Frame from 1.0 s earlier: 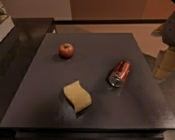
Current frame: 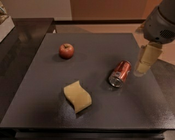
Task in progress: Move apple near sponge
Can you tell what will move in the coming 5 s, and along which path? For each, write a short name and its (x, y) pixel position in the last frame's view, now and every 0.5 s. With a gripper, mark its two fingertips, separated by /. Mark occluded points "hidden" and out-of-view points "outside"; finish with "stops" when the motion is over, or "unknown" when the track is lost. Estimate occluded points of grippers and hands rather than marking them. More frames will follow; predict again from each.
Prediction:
red apple: (66, 51) (66, 51) (66, 51) (66, 51) (66, 51) (66, 51) (66, 51) (67, 51) (68, 51) (73, 48) (79, 52)
robot gripper: (138, 74)/(137, 31) (112, 65)/(116, 26) (90, 60)/(98, 24) (73, 59)/(84, 25) (62, 62)/(73, 28) (56, 64)/(68, 31) (58, 63)/(69, 33) (61, 61)/(70, 37) (65, 57)/(70, 45) (71, 56)/(75, 43) (77, 59)/(81, 46)

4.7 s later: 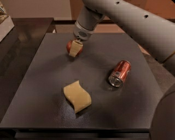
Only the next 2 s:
red apple: (75, 48) (81, 54) (85, 61) (86, 67) (86, 71)
robot gripper: (72, 55)/(77, 42) (80, 61)/(83, 47) (84, 69)/(86, 54) (85, 76)/(87, 60) (86, 80)/(87, 64)

